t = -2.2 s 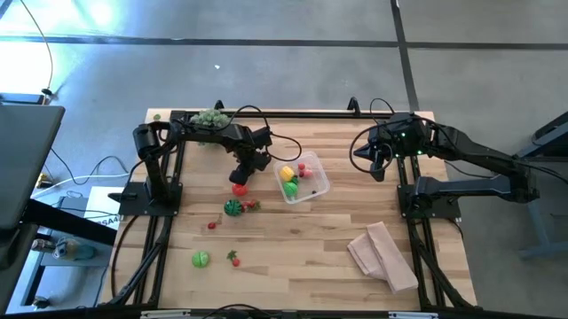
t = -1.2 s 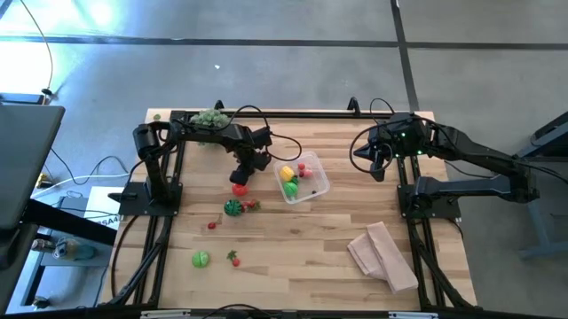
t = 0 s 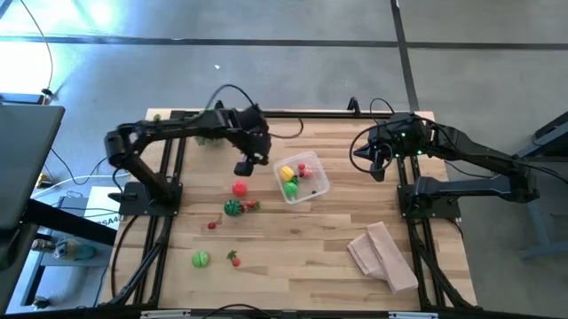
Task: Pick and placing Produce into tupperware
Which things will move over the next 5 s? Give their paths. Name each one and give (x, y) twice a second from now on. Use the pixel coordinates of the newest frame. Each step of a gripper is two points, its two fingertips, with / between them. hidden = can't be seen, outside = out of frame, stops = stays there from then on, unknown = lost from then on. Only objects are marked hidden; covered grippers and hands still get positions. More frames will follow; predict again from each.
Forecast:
dark blackberry: hidden hidden hidden hidden hidden (301, 181) (315, 184) stops
robot's left gripper: (268, 159)/(266, 164) (294, 146)/(292, 152) (305, 166)/(303, 172) (302, 172)/(300, 178) (295, 176)/(293, 181) (296, 175)/(293, 182) (297, 173)/(294, 180) (269, 168)/(267, 176) (251, 176)/(250, 184) (241, 181)/(239, 188) (243, 182)/(241, 189)

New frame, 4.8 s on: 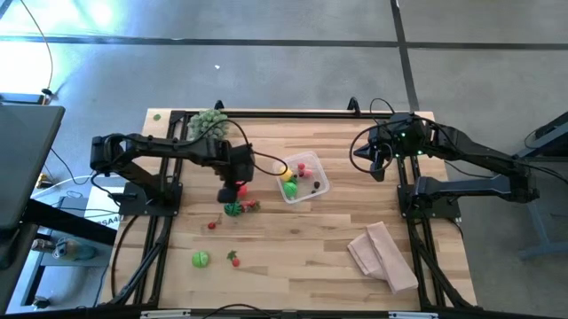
red toy pomegranate: (240, 189) (240, 189) (240, 189) (240, 189) (240, 189) (240, 189) (240, 189) (241, 188) (246, 181) (267, 157) (293, 162)
robot's left gripper: (241, 182)/(240, 190) (242, 178)/(241, 188) (241, 176)/(240, 192) (239, 179)/(238, 195) (240, 181)/(240, 196) (244, 180)/(243, 195) (243, 182)/(243, 195) (243, 182)/(243, 195) (249, 178)/(249, 190) (271, 150)/(270, 166) (300, 153)/(298, 168)

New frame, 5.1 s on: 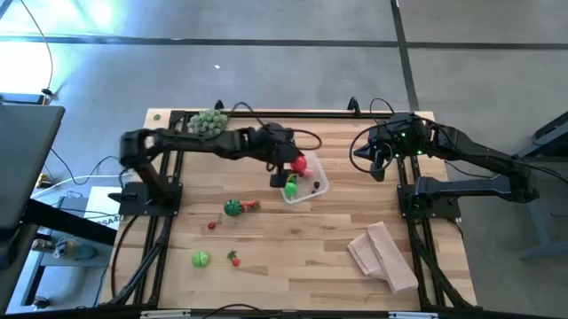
red toy pomegranate: (298, 164) (296, 176) (295, 178) (294, 179) (296, 183) (303, 185) stops
robot's left gripper: (304, 158)/(302, 173) (302, 171)/(299, 185) (301, 175)/(297, 188) (298, 177)/(295, 189) (300, 175)/(296, 191) (300, 174)/(296, 192) (297, 167)/(294, 183) (270, 176)/(268, 188) (250, 189)/(250, 198) (239, 192)/(242, 200) (226, 197)/(231, 202)

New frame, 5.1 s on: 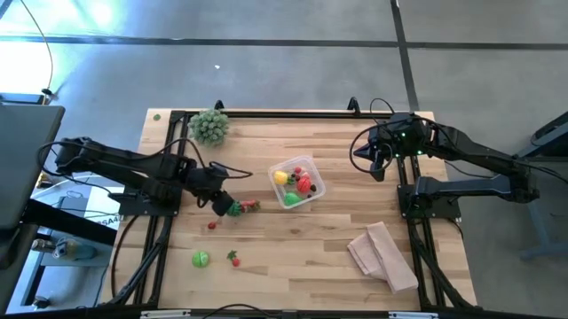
robot's left gripper: (225, 197)/(230, 203) (226, 200)/(230, 207) (227, 196)/(234, 208) (228, 196)/(238, 212) stops

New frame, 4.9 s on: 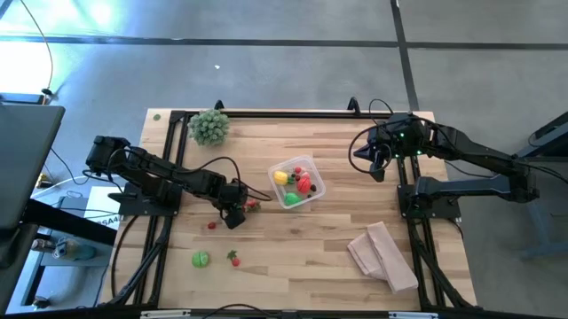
striped toy watermelon: hidden hidden hidden hidden (263, 183) (289, 170) (291, 175) (288, 180) stops
robot's left gripper: (232, 203)/(239, 216) (232, 203)/(239, 215) (232, 203)/(238, 215) (233, 196)/(239, 209) (270, 171)/(274, 188) (296, 161)/(298, 177) (295, 175)/(297, 189) (289, 179)/(291, 193) stops

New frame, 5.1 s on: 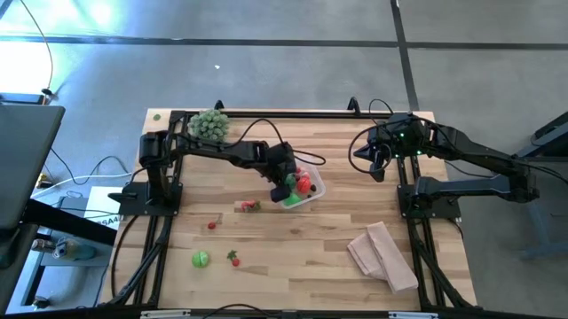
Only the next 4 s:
robot's left gripper: (289, 178)/(291, 193) (289, 176)/(292, 192) (275, 166)/(278, 183) (249, 179)/(252, 197) (243, 192)/(243, 210) (241, 193)/(240, 211) (244, 194)/(242, 212) (247, 197)/(245, 215) (248, 201)/(246, 214)

